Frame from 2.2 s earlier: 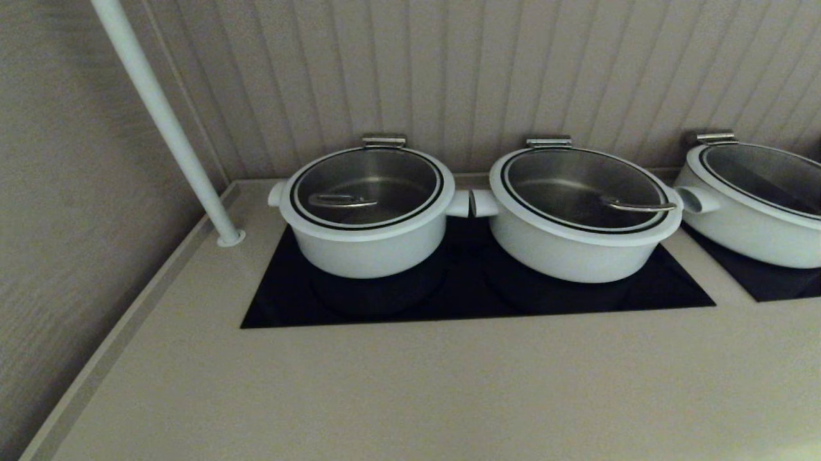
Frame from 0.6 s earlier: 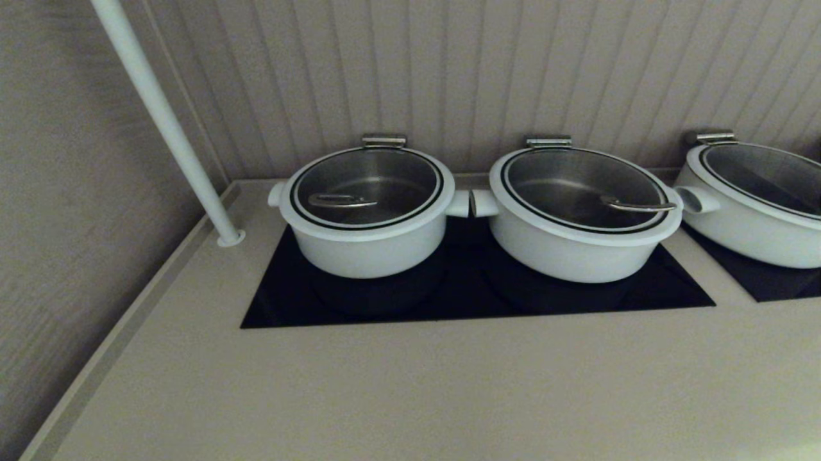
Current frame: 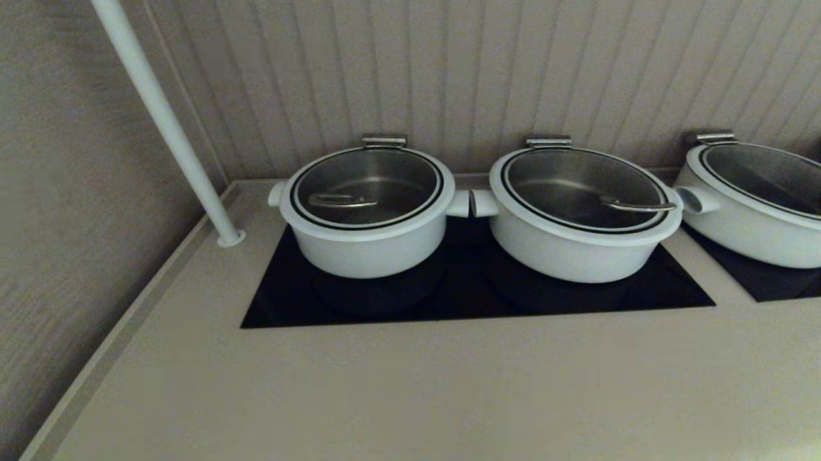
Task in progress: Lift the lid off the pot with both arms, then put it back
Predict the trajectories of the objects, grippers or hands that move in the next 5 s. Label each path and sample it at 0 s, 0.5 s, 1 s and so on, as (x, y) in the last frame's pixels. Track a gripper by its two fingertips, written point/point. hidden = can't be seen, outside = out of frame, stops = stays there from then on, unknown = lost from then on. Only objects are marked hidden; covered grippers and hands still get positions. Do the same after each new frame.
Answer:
robot's left gripper: outside outside (49, 291)/(52, 293) (163, 330)/(165, 332) (233, 300)/(234, 301) (264, 284)/(266, 285) (294, 281)/(296, 282) (320, 271)/(322, 272) (333, 261)/(335, 262) (345, 248)/(347, 249) (350, 244)/(352, 244)

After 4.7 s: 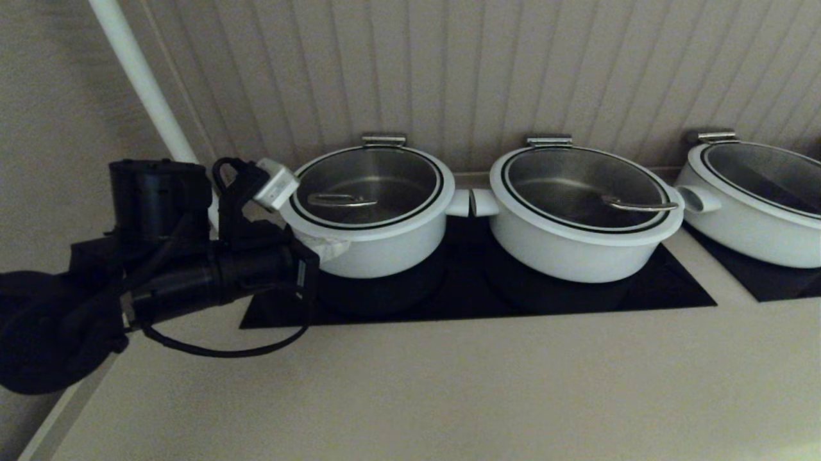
robot's left gripper: (349, 242)/(350, 243) (350, 241)/(351, 242) (351, 230)/(353, 231) (352, 233)/(353, 233) (351, 220)/(353, 221) (352, 220)/(353, 221) (346, 208)/(348, 208) (341, 211)/(342, 211) (341, 226)/(342, 227) (342, 224)/(344, 225) (346, 220)/(347, 221)

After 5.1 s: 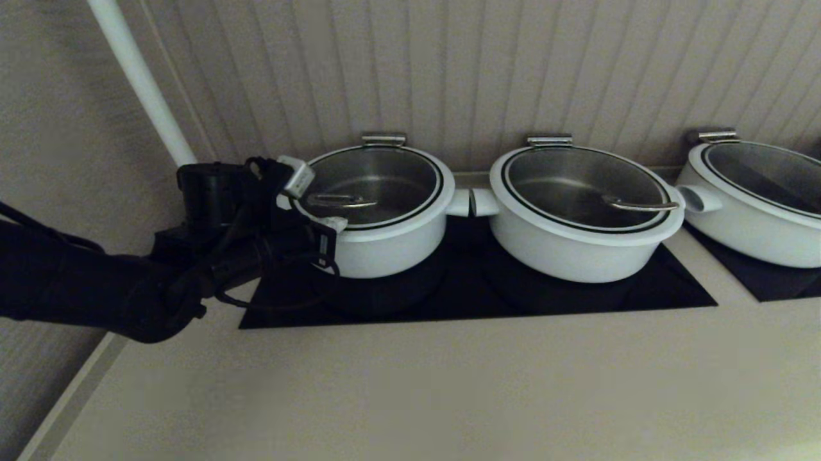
glass lid with white rim and metal handle: (367, 191) (367, 190) (367, 188) (367, 185) (367, 181) (366, 177) (366, 174) stops
robot's left gripper: (346, 220)/(347, 221) (342, 208)/(343, 209) (343, 194)/(345, 195) (339, 188)/(341, 188) (337, 174)/(338, 174) (337, 168)/(338, 168) (336, 161)/(338, 161) (334, 155)/(336, 156) (331, 153)/(333, 153) stops

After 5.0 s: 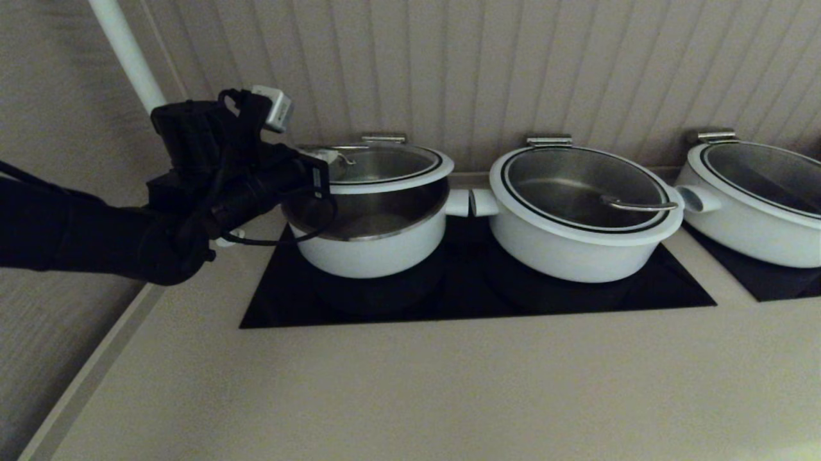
robot's right gripper: outside outside outside outside outside outside outside (715, 339)/(716, 336) (651, 323)/(652, 320) (597, 293)/(598, 290) (540, 252)/(541, 250)

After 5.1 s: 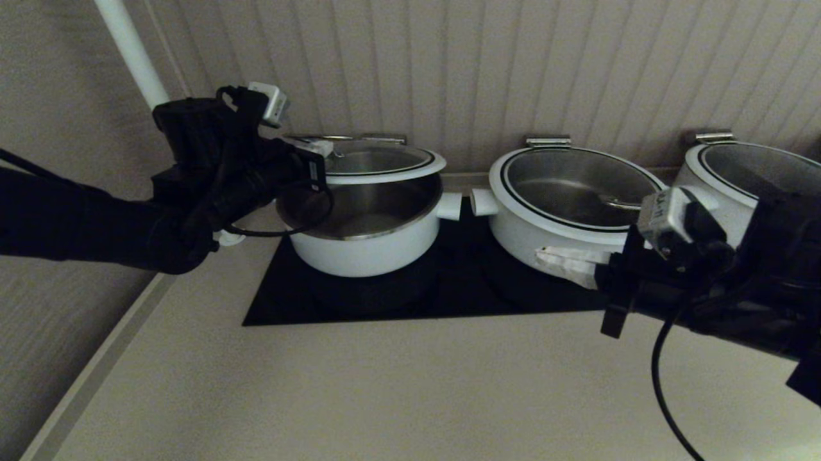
robot's right gripper: (533, 251)/(534, 248) (512, 252)/(513, 250) (506, 243)/(507, 241) (486, 251)/(488, 249) (479, 255)/(481, 252) (476, 258)/(477, 255) (462, 249)/(463, 247) (428, 238)/(429, 236) (419, 235)/(420, 233) (412, 219)/(414, 218) (405, 209)/(406, 208)

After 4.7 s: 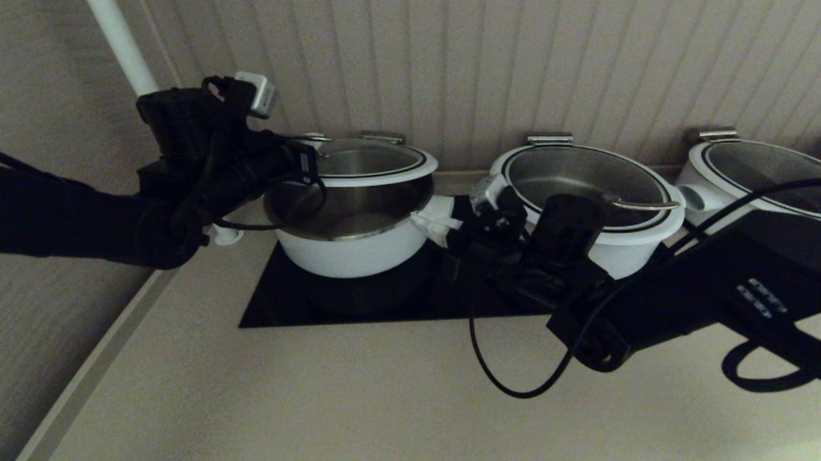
robot's left gripper: (318, 134)/(320, 134) (318, 133)/(320, 133) (317, 131)/(318, 132) (317, 133)/(318, 133) (315, 149)/(316, 149) (312, 150)/(313, 151) (300, 146)/(302, 146) (289, 158)/(291, 159) (273, 164)/(275, 164) (260, 159)/(262, 159) (245, 151)/(247, 152)
robot's right gripper: (409, 215)/(411, 213) (403, 210)/(404, 208) (396, 195)/(397, 193) (392, 179)/(393, 177) (392, 176)/(394, 175) stops

